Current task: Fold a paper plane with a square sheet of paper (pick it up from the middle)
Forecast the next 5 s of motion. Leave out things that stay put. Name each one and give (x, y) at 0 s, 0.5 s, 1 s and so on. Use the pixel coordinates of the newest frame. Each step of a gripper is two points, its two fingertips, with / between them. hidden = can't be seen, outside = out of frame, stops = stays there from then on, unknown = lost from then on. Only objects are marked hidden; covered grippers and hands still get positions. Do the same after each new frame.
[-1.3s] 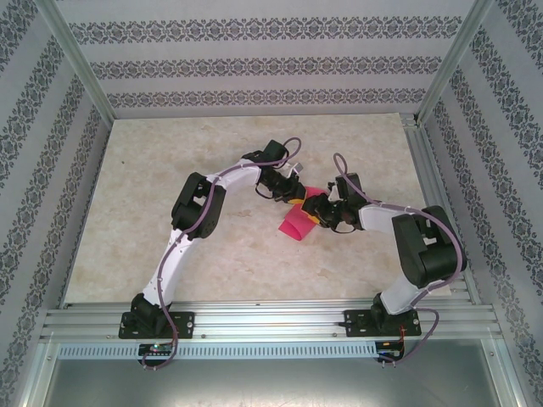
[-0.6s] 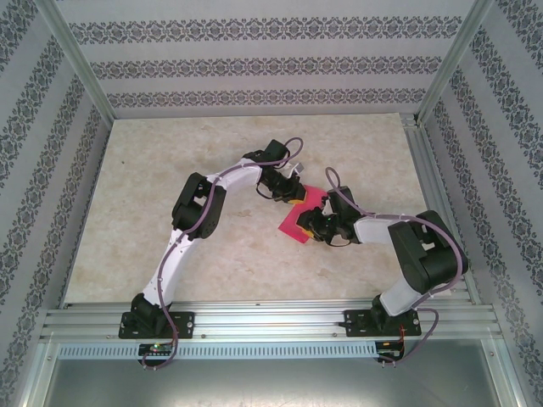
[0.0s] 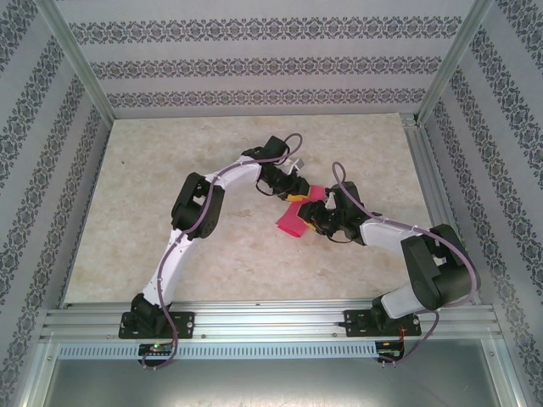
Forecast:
robot's left gripper: (300, 199)/(308, 196) (288, 194)/(299, 189) (290, 203)/(297, 199) (296, 202)/(303, 198) (302, 200)/(303, 199) (300, 205)/(301, 205) stops
robot's right gripper: (297, 215)/(304, 222) (301, 214)/(308, 221) (301, 214)/(307, 221) (301, 214)/(307, 220) (300, 212)/(307, 219) (302, 210)/(309, 217) (300, 210)/(303, 214) (294, 226)/(297, 229) (296, 227)/(300, 231) (299, 226)/(303, 230) (306, 216)/(309, 220)

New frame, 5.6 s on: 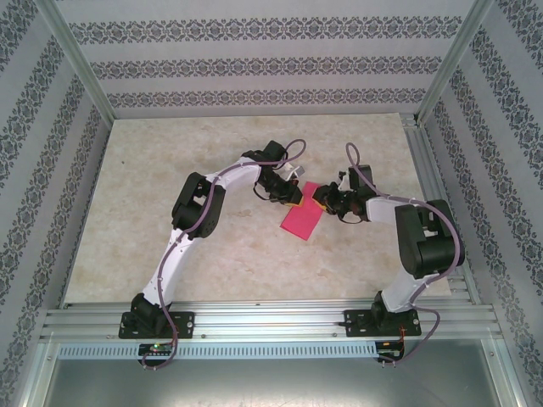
robot's right gripper: (311, 198)/(315, 202) (311, 196)/(315, 200) (314, 192)/(317, 196) (319, 188)/(323, 192) (309, 205)/(313, 209) (310, 201)/(314, 206) (313, 197)/(317, 201) (317, 189)/(322, 193) (319, 188)/(323, 192) (324, 181)/(328, 186) (315, 196)/(319, 200)

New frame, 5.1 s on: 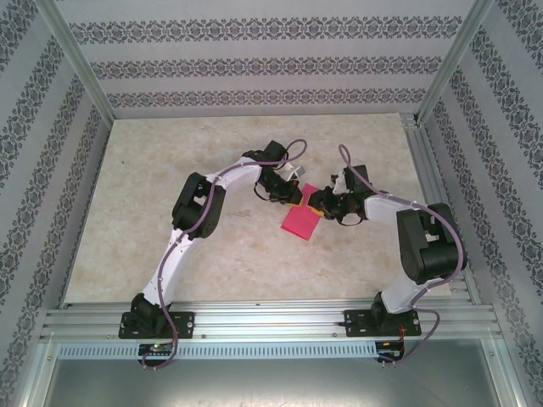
red folded paper sheet: (306, 211) (306, 211) (306, 211) (306, 212) (304, 213) (301, 214) (299, 215) (291, 212) (282, 209) (285, 206) (286, 206)
robot's left gripper: (300, 206)/(300, 206) (300, 206)/(300, 206) (300, 206)/(300, 206) (300, 206)/(300, 206) (300, 206)/(300, 206) (300, 206)/(300, 206) (294, 209)/(294, 209) (279, 209)/(279, 209) (273, 206)/(273, 205) (281, 199)/(282, 199) (281, 200)/(282, 199)
robot's right gripper: (308, 204)/(312, 208) (306, 218)/(310, 223) (302, 226)/(307, 230) (296, 231)/(301, 235) (296, 228)/(301, 232) (295, 232)/(301, 237) (323, 206)/(330, 213) (307, 200)/(315, 205) (278, 231)/(287, 225) (281, 232)/(293, 224) (274, 229)/(290, 218)

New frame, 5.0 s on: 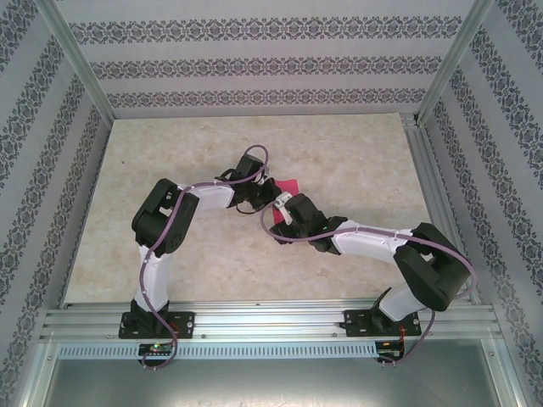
robot's left gripper: (281, 200)/(282, 199) (282, 198)/(283, 198) (280, 200)/(284, 197) (260, 191)/(276, 180) (266, 184)/(274, 179) (282, 194)/(290, 191) (291, 197)/(298, 195) (287, 200)/(294, 198) (283, 204)/(292, 201) (280, 199)/(291, 194) (282, 198)/(292, 194)
robot's right gripper: (274, 229)/(290, 218) (277, 224)/(286, 219) (286, 220)/(286, 220) (280, 222)/(280, 222) (294, 213)/(294, 213) (295, 208)/(295, 208) (301, 202)/(302, 202) (299, 203)/(300, 204) (295, 204)/(296, 204) (293, 201)/(294, 201) (294, 205)/(295, 205)

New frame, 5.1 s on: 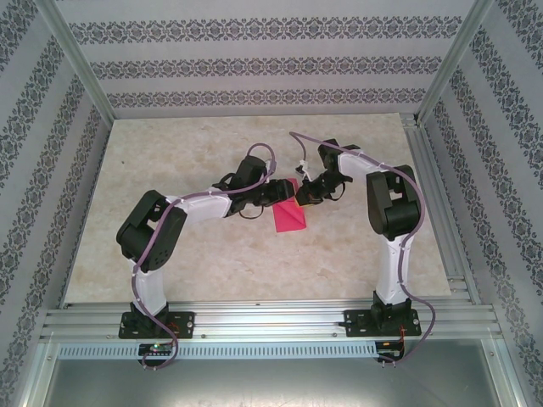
robot's left gripper: (284, 197)/(294, 193) (280, 198)/(289, 194) (281, 200)/(289, 197) (284, 203)/(292, 200) (287, 206)/(293, 203) (288, 206)/(295, 203) (290, 206)/(296, 203) (288, 208)/(292, 206) (288, 209)/(288, 208) stops

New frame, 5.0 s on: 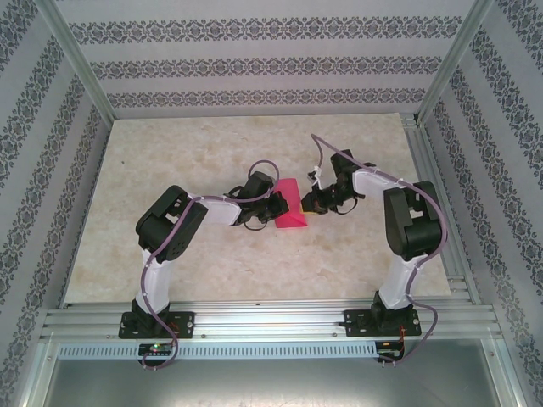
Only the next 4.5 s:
robot's left gripper: (286, 210)/(287, 210) (286, 210)/(287, 210) (286, 210)/(287, 210) (286, 210)/(287, 210) (287, 210)/(287, 210) (289, 211)/(290, 211) (289, 211)/(290, 211) (290, 211)/(290, 211) (290, 210)/(294, 208) (297, 208)/(299, 207)
robot's right gripper: (299, 211)/(300, 211) (296, 224)/(297, 224) (299, 222)/(301, 223) (297, 221)/(299, 221) (301, 225)/(303, 226) (307, 227)/(309, 227) (313, 222)/(315, 223) (301, 222)/(302, 222) stops

